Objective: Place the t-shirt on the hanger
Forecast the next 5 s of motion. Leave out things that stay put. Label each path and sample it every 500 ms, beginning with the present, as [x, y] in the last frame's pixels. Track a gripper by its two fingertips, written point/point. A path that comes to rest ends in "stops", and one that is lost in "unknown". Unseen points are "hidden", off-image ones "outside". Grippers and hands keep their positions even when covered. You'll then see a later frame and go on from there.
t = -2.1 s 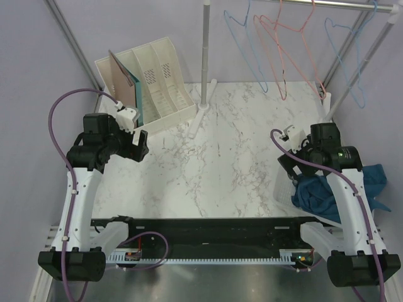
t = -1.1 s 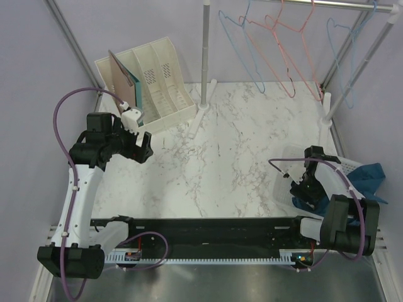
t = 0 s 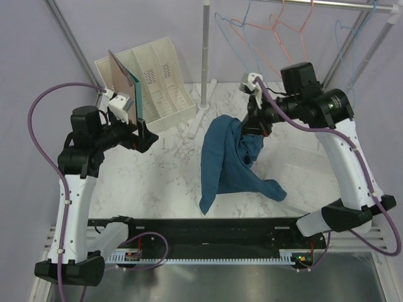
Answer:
dark blue t-shirt: [233, 162] [213, 162] [195, 165] [193, 163] [191, 161] [191, 158] [192, 153] [192, 146] [192, 143] [197, 129] [205, 136]
robot's left gripper: [139, 127]/[158, 136] [134, 118]/[153, 122] [157, 161]/[169, 173] [157, 178]/[163, 191] [154, 157]/[161, 164] [164, 158]/[171, 171] [171, 156]/[177, 169] [178, 156]/[184, 167] [183, 154]/[186, 158] [164, 85]/[164, 85] [158, 127]/[158, 127]
robot's right gripper: [237, 130]/[237, 130] [204, 109]/[204, 109] [226, 171]/[239, 160] [224, 181]/[232, 170] [229, 179]/[230, 177] [212, 133]/[212, 133] [210, 119]/[210, 119] [208, 106]/[208, 106] [209, 101]/[209, 101] [237, 61]/[237, 61] [244, 104]/[244, 104]

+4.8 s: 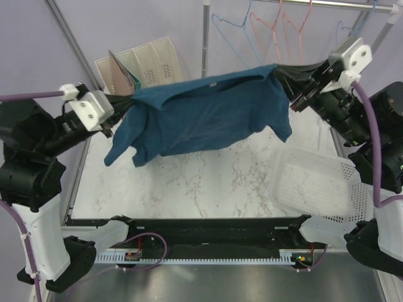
dark blue t-shirt: [201, 117] [210, 168] [212, 176] stops
robot's left gripper: [143, 94]/[143, 94] [161, 177]/[161, 177] [162, 162]/[168, 177] [171, 146]/[171, 162] [186, 142]/[185, 155] [189, 142]/[189, 152] [181, 153]/[181, 153] [181, 171]/[181, 171] [179, 166]/[179, 166] stops
robot's right gripper: [270, 63]/[270, 63] [232, 162]/[232, 162] [229, 163]/[229, 163] [229, 159]/[229, 159] [229, 155]/[229, 155] [229, 155]/[229, 155] [232, 151]/[232, 151] [233, 149]/[245, 133] [238, 46]/[263, 29] [241, 47]/[258, 39] [241, 48]/[254, 42]

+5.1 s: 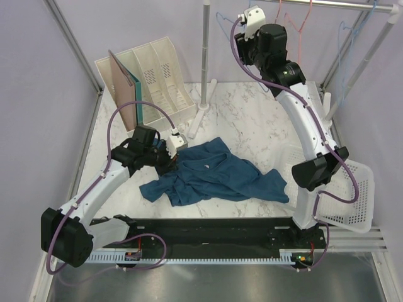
light blue wire hanger: [244, 45] [241, 42] [250, 49] [245, 117] [236, 161] [233, 159] [230, 155] [227, 153] [224, 153] [219, 153] [210, 152]
robot's left gripper: [178, 168]/[178, 168] [178, 168]/[178, 168] [178, 169]/[178, 169] [176, 166]/[176, 166] [171, 161]/[171, 161] [168, 166]/[168, 166] [169, 167]/[169, 167] [170, 170]/[170, 170] [171, 169]/[171, 169] [175, 164]/[175, 164] [182, 158]/[182, 158]
robot's right gripper: [241, 49]/[252, 44] [246, 43]/[246, 43] [260, 49]/[260, 49] [259, 131]/[259, 131] [249, 159]/[249, 159] [247, 154]/[247, 154] [243, 149]/[243, 149] [241, 145]/[241, 145] [238, 147]/[238, 147] [232, 144]/[232, 144] [220, 147]/[220, 147]

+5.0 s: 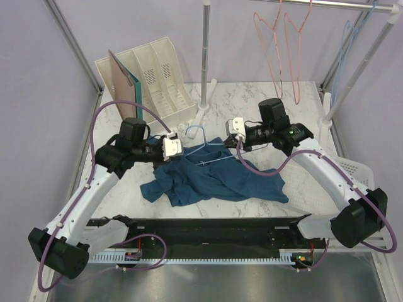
dark blue t-shirt: [210, 176] [210, 176] [208, 175] [208, 176] [206, 176] [204, 177] [202, 176] [199, 176] [202, 171] [209, 163] [211, 156]
light blue wire hanger: [210, 152] [203, 158] [201, 157] [199, 160] [194, 175] [193, 176] [187, 166] [179, 153] [185, 148] [191, 138] [185, 140]
robot's left gripper: [181, 158]/[181, 158] [188, 161]/[188, 161] [190, 157]/[190, 160] [190, 159]/[190, 159] [183, 174]/[183, 174] [182, 174]/[182, 174] [174, 167]/[174, 167] [160, 156]/[160, 156] [167, 151]/[167, 151] [178, 137]/[178, 137] [174, 139]/[174, 139]
robot's right gripper: [221, 146]/[221, 146] [214, 153]/[214, 153] [210, 151]/[210, 151] [208, 154]/[209, 142] [213, 144]/[221, 129] [206, 173]/[213, 163] [219, 162]/[219, 162] [227, 148]/[227, 148] [229, 138]/[229, 138] [218, 132]/[219, 132] [232, 114]/[232, 114]

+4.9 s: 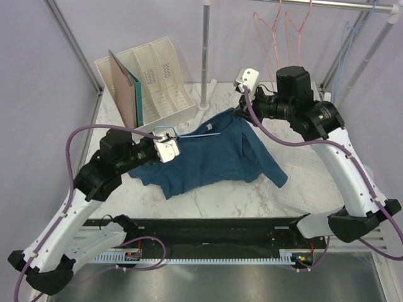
dark blue t-shirt: [211, 156] [211, 159] [210, 161] [210, 163] [211, 165] stops
light blue wire hanger: [184, 140] [189, 140] [188, 142] [189, 143] [192, 144] [197, 145] [191, 148] [189, 146] [192, 146] [195, 144] [198, 141]
robot's left gripper: [174, 139]/[174, 139] [180, 136]/[180, 136] [178, 139]/[178, 139] [181, 140]/[181, 140] [186, 139]/[186, 139] [189, 140]/[190, 143] [162, 147]/[169, 170] [165, 147]/[171, 171] [161, 138]/[166, 163] [150, 141]/[155, 165] [139, 150]/[150, 171]
robot's right gripper: [233, 112]/[233, 112] [223, 144]/[226, 120] [250, 132]/[252, 114] [235, 145]/[234, 132] [225, 150]/[224, 146] [216, 145]/[216, 145] [204, 140]/[204, 140] [200, 141]/[200, 141] [207, 142]/[207, 142] [215, 142]/[215, 142] [216, 141]/[216, 141]

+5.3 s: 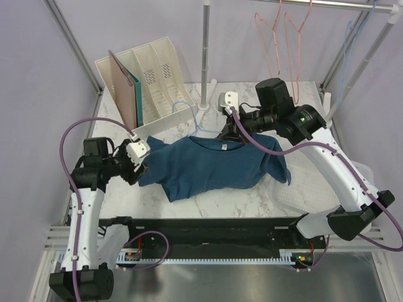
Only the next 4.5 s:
dark blue t-shirt: [211, 165] [210, 164] [207, 160] [208, 161] [206, 165] [199, 169] [205, 161] [210, 135] [220, 119] [239, 104]
light blue wire hanger: [198, 139] [199, 137] [203, 129] [200, 131] [196, 137] [197, 142] [202, 136] [216, 103] [245, 74] [282, 55]
robot's left gripper: [137, 157]/[147, 171] [141, 154]/[151, 170] [129, 155]/[129, 155] [128, 137]/[138, 153] [168, 132]/[173, 149] [181, 142]/[181, 142] [186, 144]/[186, 144] [154, 90]/[175, 112] [181, 143]/[192, 163] [206, 178]/[210, 202]
robot's right gripper: [218, 137]/[218, 137] [220, 137]/[220, 137] [223, 131]/[223, 131] [221, 131]/[221, 131] [212, 137]/[212, 137] [214, 158]/[214, 142] [210, 151]/[210, 151] [222, 103]/[222, 103] [246, 87]/[246, 87] [272, 63]/[272, 63]

